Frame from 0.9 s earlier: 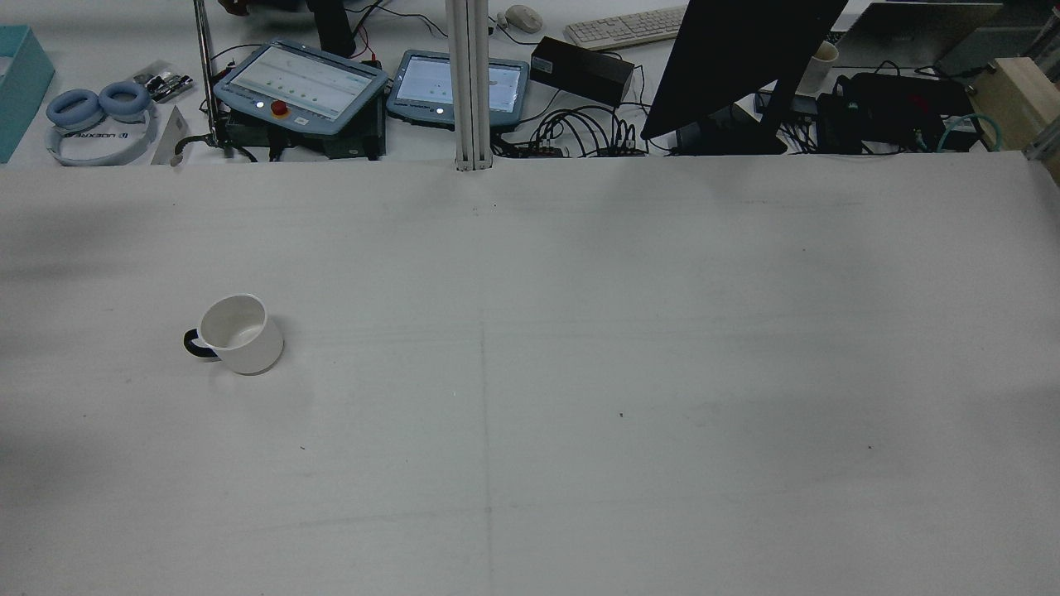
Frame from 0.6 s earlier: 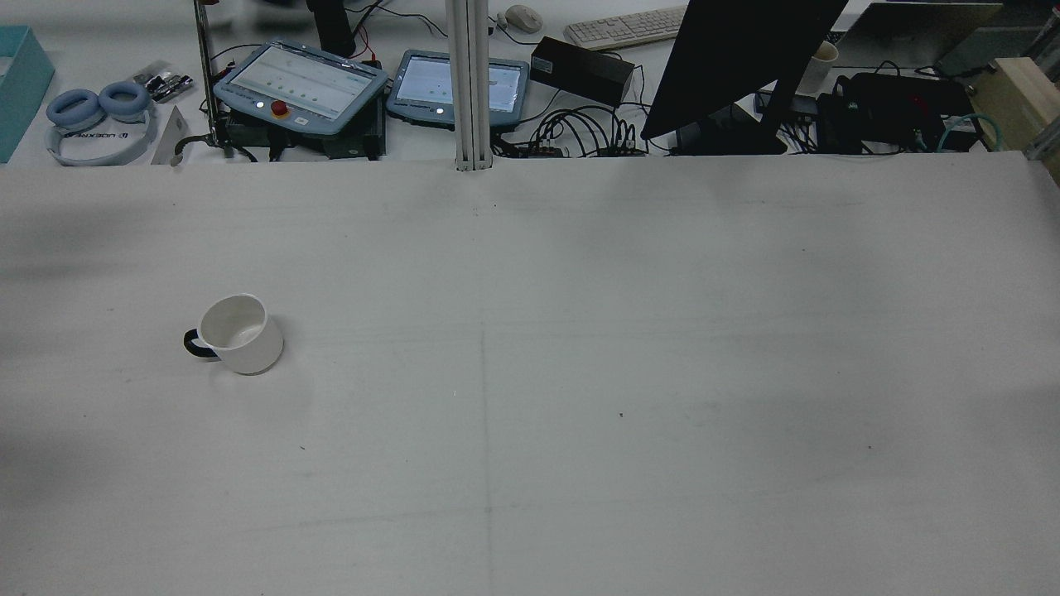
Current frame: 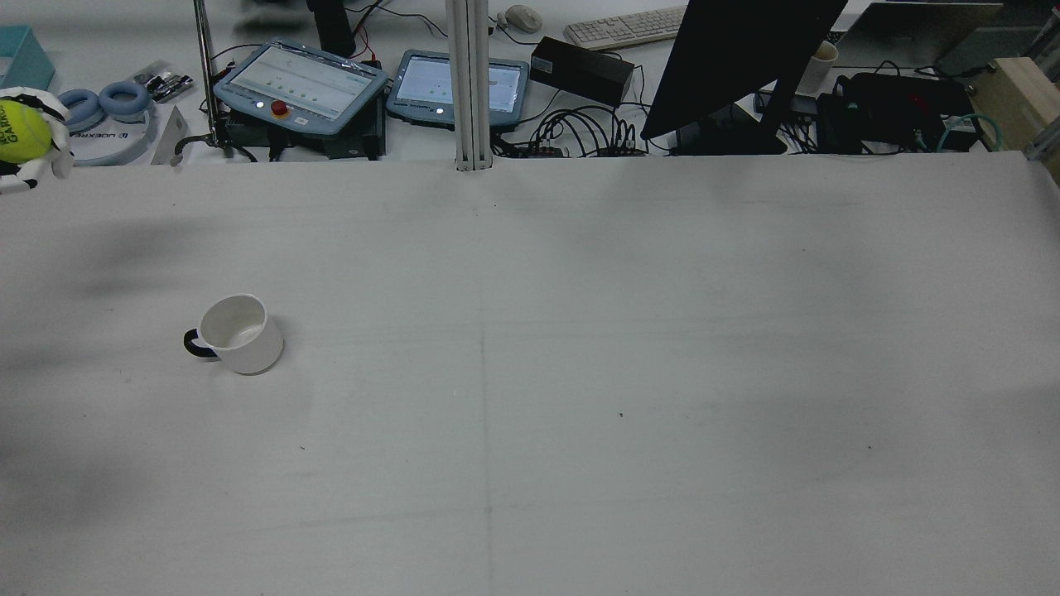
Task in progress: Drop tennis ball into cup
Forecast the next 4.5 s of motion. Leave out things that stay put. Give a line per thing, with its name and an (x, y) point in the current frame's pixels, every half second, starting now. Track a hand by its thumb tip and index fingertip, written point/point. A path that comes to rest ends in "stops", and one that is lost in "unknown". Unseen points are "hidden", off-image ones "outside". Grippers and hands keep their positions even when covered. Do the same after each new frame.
yellow tennis ball: (17, 131) (150, 214) (169, 226) (187, 237) (180, 250) (181, 270) (220, 305) (242, 326) stops
five-fingered robot hand: (43, 161)/(68, 114) (170, 244)/(202, 200) (190, 254)/(226, 200) (210, 264)/(249, 199) (200, 276)/(244, 206) (197, 286)/(243, 216) (215, 287)/(261, 222) (131, 233)/(179, 166) (12, 161)/(63, 88) outside

